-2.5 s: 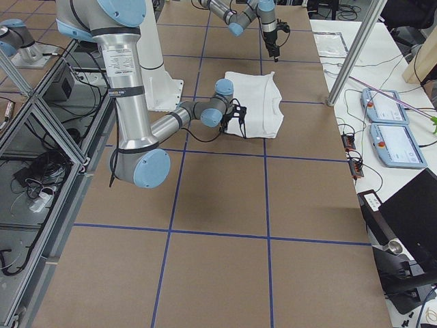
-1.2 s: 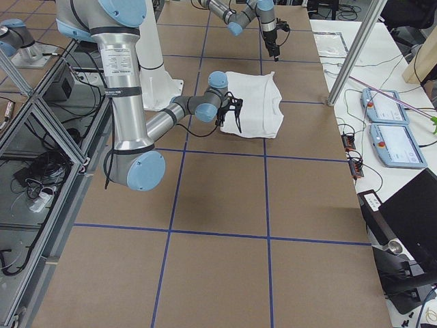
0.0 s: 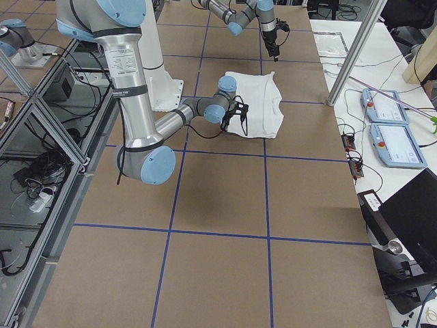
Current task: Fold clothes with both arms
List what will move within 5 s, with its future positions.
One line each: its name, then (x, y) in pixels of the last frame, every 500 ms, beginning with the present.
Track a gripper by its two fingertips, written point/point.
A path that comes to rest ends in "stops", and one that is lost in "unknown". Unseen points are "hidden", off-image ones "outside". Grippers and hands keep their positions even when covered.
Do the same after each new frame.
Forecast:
white garment: (252, 105) (252, 105) (252, 105) (252, 105) (252, 105) (252, 105) (252, 105) (236, 115) (219, 125) (203, 134) (201, 135)
robot's right gripper: (228, 123)/(225, 131) (227, 126)/(227, 126) (225, 124)/(224, 126) (226, 118)/(222, 130) (226, 122)/(222, 133) (226, 126)/(224, 131) (227, 127)/(226, 128) (222, 137)/(222, 138) (192, 145)/(192, 146) (158, 136)/(157, 137) (163, 122)/(158, 130)

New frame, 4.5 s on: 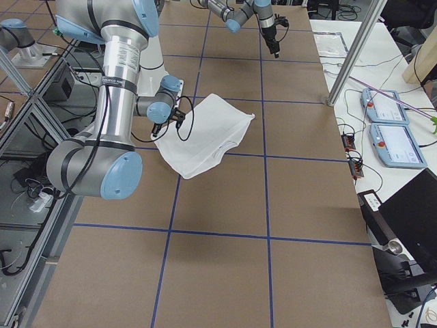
white garment: (201, 135) (201, 135) (201, 135) (201, 135) (201, 135) (201, 135) (201, 135) (201, 135) (209, 128) (218, 119) (233, 111)
robot's left gripper: (272, 54)/(277, 58) (270, 56)/(275, 60) (249, 71)/(253, 76) (224, 83)/(229, 88) (219, 90)/(224, 96) (215, 93)/(219, 99) (211, 94)/(215, 100) (211, 98)/(213, 100) (210, 97)/(210, 98) (232, 85)/(233, 86) (258, 73)/(259, 74)
robot's right gripper: (156, 135)/(156, 137) (165, 120)/(160, 129) (203, 103)/(195, 117) (224, 102)/(216, 116) (225, 101)/(218, 116) (225, 101)/(218, 115) (225, 101)/(218, 116) (225, 100)/(218, 115) (225, 100)/(217, 115) (227, 98)/(219, 113) (231, 96)/(224, 111)

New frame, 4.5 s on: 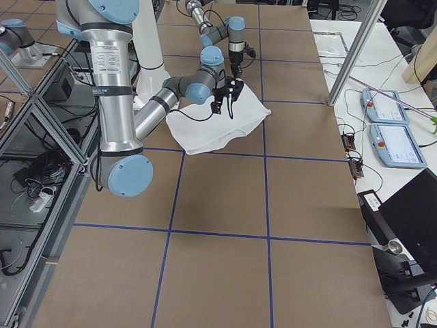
white garment: (218, 118) (235, 110) (251, 102) (260, 99) stops
robot's left gripper: (235, 84)/(235, 84) (260, 73)/(260, 73) (281, 77)/(281, 77) (292, 78)/(293, 78) (296, 79)/(297, 79) (296, 73)/(300, 77) (283, 66)/(287, 70) (262, 54)/(265, 57) (254, 47)/(256, 50) (252, 49)/(253, 52) (249, 51)/(251, 55)
robot's right gripper: (227, 98)/(220, 113) (231, 95)/(224, 110) (233, 96)/(226, 111) (235, 96)/(227, 111) (236, 98)/(229, 113) (239, 94)/(232, 109) (240, 95)/(235, 109) (241, 95)/(238, 106) (236, 97)/(234, 106) (227, 102)/(227, 111) (225, 105)/(225, 114)

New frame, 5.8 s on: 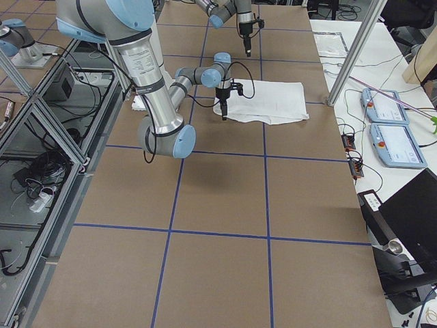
robot's left gripper: (247, 54)/(248, 57) (245, 56)/(246, 59) (242, 58)/(244, 61) (226, 73)/(230, 77) (222, 79)/(226, 85) (222, 79)/(226, 85) (223, 82)/(225, 84) stops
robot's right gripper: (222, 111)/(224, 120) (219, 120)/(221, 129) (224, 110)/(227, 120) (224, 98)/(226, 110) (225, 95)/(227, 107) (226, 95)/(227, 107) (226, 96)/(228, 107) (226, 95)/(227, 107) (223, 91)/(218, 103) (223, 96)/(212, 105) (221, 104)/(210, 111)

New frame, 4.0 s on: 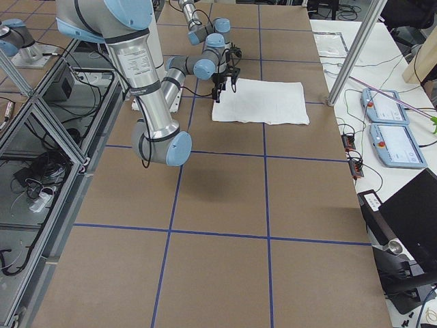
white garment: (261, 102) (261, 102) (261, 102) (261, 102) (261, 102) (261, 102) (261, 102) (261, 102) (250, 100) (236, 98) (229, 96)
robot's left gripper: (224, 82)/(224, 82) (224, 82)/(224, 82) (224, 82)/(224, 82) (224, 82)/(224, 82) (224, 81)/(224, 82) (224, 81)/(224, 82) (223, 82)/(224, 82) (223, 82)/(224, 82) (221, 79)/(222, 79) (202, 72)/(202, 72) (192, 67)/(192, 67)
robot's right gripper: (223, 91)/(218, 103) (223, 96)/(212, 105) (221, 104)/(210, 111) (220, 106)/(209, 114) (219, 108)/(209, 116) (220, 108)/(210, 115) (218, 110)/(213, 113) (216, 110)/(215, 110) (214, 108)/(213, 109) (198, 100)/(198, 100) (188, 88)/(187, 89)

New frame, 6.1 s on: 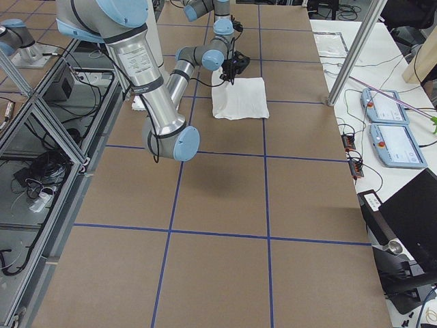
white garment: (237, 96) (240, 96) (243, 96) stops
robot's left gripper: (223, 61)/(223, 61) (235, 66)/(236, 66) (243, 67)/(244, 68) (250, 68)/(250, 68) (252, 64)/(258, 68) (254, 59)/(262, 65) (257, 55)/(264, 61) stops
robot's right gripper: (231, 82)/(231, 83) (243, 88)/(243, 89) (248, 90)/(247, 90) (251, 92)/(250, 92) (256, 87)/(249, 95) (258, 85)/(248, 95) (261, 92)/(253, 103) (262, 97)/(254, 106) (258, 101)/(254, 106) (256, 103)/(256, 104) (258, 107)/(258, 107)

